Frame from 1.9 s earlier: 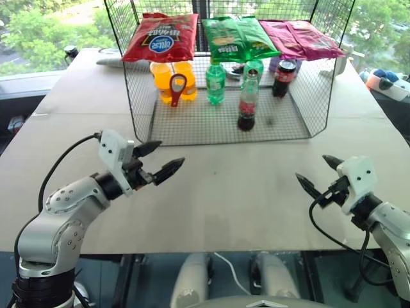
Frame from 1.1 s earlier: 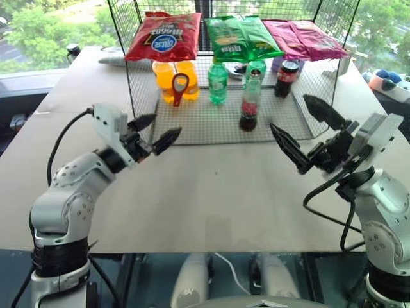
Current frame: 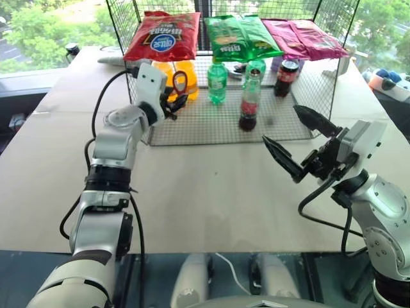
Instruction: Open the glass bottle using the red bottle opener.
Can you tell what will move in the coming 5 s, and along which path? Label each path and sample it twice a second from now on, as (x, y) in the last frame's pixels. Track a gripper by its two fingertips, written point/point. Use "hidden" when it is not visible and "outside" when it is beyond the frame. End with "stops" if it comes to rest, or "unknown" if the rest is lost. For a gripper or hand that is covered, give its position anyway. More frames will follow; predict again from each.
red bottle opener: (179, 89) (181, 84) (183, 85) (207, 101) (224, 117) (223, 119) (222, 121) (221, 120) (220, 119) (221, 121) (236, 121)
left gripper: (167, 84)/(188, 94) (177, 80)/(184, 82) (179, 82)/(184, 85) (203, 97)/(207, 100) (217, 113)/(221, 116) (213, 114)/(217, 118) (208, 116)/(213, 119) (206, 114)/(212, 118) (205, 113)/(211, 116) (206, 115)/(213, 117) (203, 96)/(209, 100)
right gripper: (263, 135)/(293, 106) (266, 139)/(299, 110) (268, 141)/(300, 113) (250, 143)/(277, 115) (234, 142)/(256, 114) (227, 137)/(244, 116) (220, 131)/(231, 119) (219, 127)/(227, 114) (219, 124)/(226, 113) (220, 122)/(224, 117) (236, 123)/(239, 119)

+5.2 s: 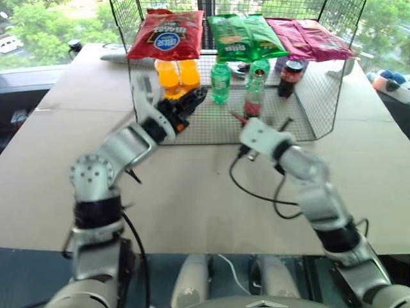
red bottle opener: (244, 121) (299, 128) (304, 126) (305, 121) (298, 120) (265, 124) (263, 117) (265, 117) (262, 122) (259, 126) (257, 129)
glass cola bottle: (250, 103) (250, 103) (248, 109) (244, 116) (240, 128) (239, 150) stops
red metal bottle cap: (256, 73) (256, 73) (252, 78) (248, 85) (243, 96) (242, 124) (247, 127) (244, 124) stops
left gripper: (202, 87)/(208, 92) (240, 99)/(260, 114) (240, 101)/(259, 116) (237, 108)/(254, 124) (234, 118)/(250, 136) (235, 140)/(249, 158) (237, 136)/(251, 159) (238, 124)/(254, 150) (238, 126)/(254, 151) (238, 127)/(254, 152) (240, 129)/(253, 150)
right gripper: (243, 123)/(247, 119) (302, 135)/(307, 130) (306, 133)/(312, 128) (307, 128)/(313, 123) (300, 125)/(306, 120) (269, 127)/(274, 121) (267, 120)/(272, 114) (268, 121)/(274, 115) (266, 125)/(271, 119) (264, 129)/(268, 123) (261, 131)/(266, 125)

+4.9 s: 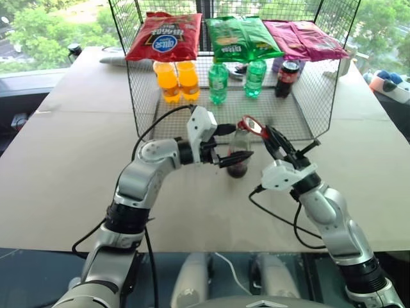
left gripper: (238, 128)/(254, 153) (243, 131)/(252, 145) (242, 130)/(251, 144) (241, 130)/(250, 144) (243, 131)/(252, 145) stops

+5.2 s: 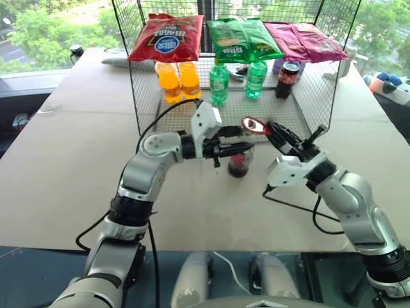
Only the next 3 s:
red bottle opener: (259, 127) (262, 116) (275, 132) (279, 162) (278, 172) stops
red metal bottle cap: (250, 124) hidden (172, 171) stops
left gripper: (247, 130)/(255, 145) (249, 131)/(258, 146) (249, 130)/(258, 145) (248, 130)/(257, 144) (247, 130)/(256, 145) (244, 127)/(256, 150) (230, 123)/(244, 151)
right gripper: (265, 129)/(268, 122) (266, 119)/(270, 113) (274, 141)/(280, 136) (267, 167)/(282, 165) (259, 165)/(283, 156) (254, 161)/(280, 144) (260, 167)/(285, 148)

